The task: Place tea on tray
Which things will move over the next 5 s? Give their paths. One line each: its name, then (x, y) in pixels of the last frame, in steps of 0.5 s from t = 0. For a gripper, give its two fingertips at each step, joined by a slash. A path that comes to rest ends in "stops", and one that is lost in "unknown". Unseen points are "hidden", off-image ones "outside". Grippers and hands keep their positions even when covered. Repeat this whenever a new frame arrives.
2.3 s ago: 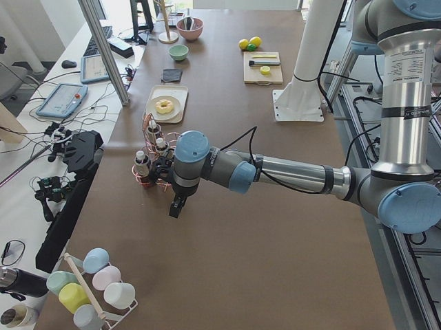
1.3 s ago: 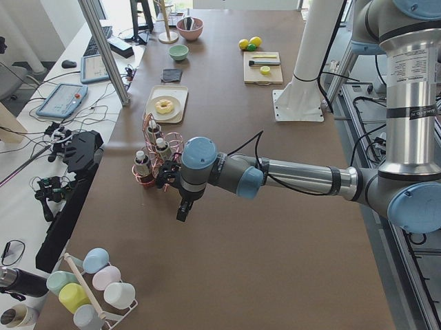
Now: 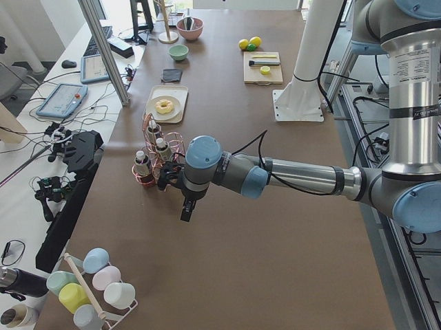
robot's left gripper: (186, 217)/(193, 194) (186, 215)/(194, 193) (188, 213)/(195, 190) (189, 214)/(196, 191) (189, 214)/(195, 191) (187, 210)/(194, 187) (174, 186)/(183, 164) (163, 161)/(171, 143) (165, 151)/(172, 135) (160, 151)/(167, 136) (159, 151)/(165, 138)

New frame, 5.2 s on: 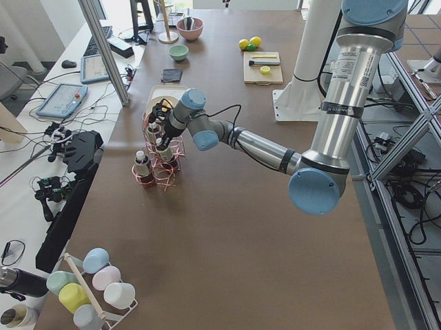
tea bottle with white cap: (165, 154) (165, 152) (166, 148) (172, 136) (177, 123) (187, 109) (200, 94) (211, 84) (214, 86) (216, 88) (218, 90)
robot's left gripper: (160, 149)/(165, 140) (161, 147)/(163, 141) (159, 143)/(162, 138) (156, 131)/(159, 126) (160, 115)/(163, 110) (184, 91)/(187, 86) (203, 74)/(205, 70) (207, 72)/(210, 69) (210, 74)/(214, 71) (212, 75)/(216, 72) (213, 77)/(216, 74)

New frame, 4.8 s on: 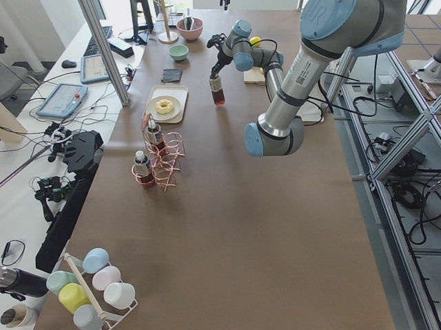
robot's left gripper: (213, 77)/(216, 74) (213, 78)/(217, 75) (215, 78)/(218, 76) (213, 80)/(221, 72) (210, 78)/(218, 69) (193, 91)/(201, 80) (180, 116)/(191, 104) (175, 138)/(187, 125) (174, 143)/(186, 130) stops
robot's right gripper: (226, 13)/(221, 8) (226, 13)/(221, 9) (226, 13)/(221, 9) (226, 13)/(222, 10) (222, 12)/(218, 9) (214, 21)/(211, 17) (213, 39)/(212, 35) (217, 59)/(218, 53) (220, 73)/(221, 66) (218, 82)/(219, 74) (219, 82)/(219, 77)

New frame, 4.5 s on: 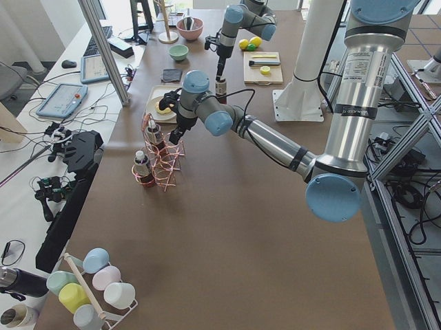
tea bottle with white cap: (221, 92) (221, 92) (218, 90) (210, 84) (201, 77) (187, 75) (169, 75) (166, 77) (167, 78) stops
robot's left gripper: (175, 144)/(187, 131) (176, 145)/(188, 131) (176, 145)/(188, 131) (175, 144)/(187, 130) (183, 150)/(194, 135) (190, 161)/(202, 145) stops
robot's right gripper: (218, 82)/(219, 74) (219, 82)/(219, 77) (220, 80)/(220, 75) (219, 78)/(220, 75) (205, 68)/(206, 64) (178, 62)/(179, 59) (164, 62)/(165, 59) (163, 65)/(164, 62) (163, 67)/(164, 63) stops

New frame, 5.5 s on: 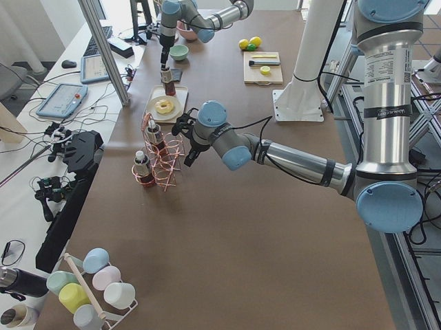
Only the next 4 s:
robot's left gripper: (189, 163)/(201, 147) (187, 167)/(197, 150) (179, 181)/(188, 162) (170, 187)/(177, 166) (183, 212)/(188, 188) (186, 217)/(190, 193) (184, 220)/(189, 196) (184, 222)/(189, 198) (179, 223)/(186, 197)
robot's right gripper: (164, 69)/(166, 62) (167, 56)/(170, 48) (186, 30)/(187, 24) (204, 17)/(202, 11) (215, 4)/outside (218, 2)/outside stops

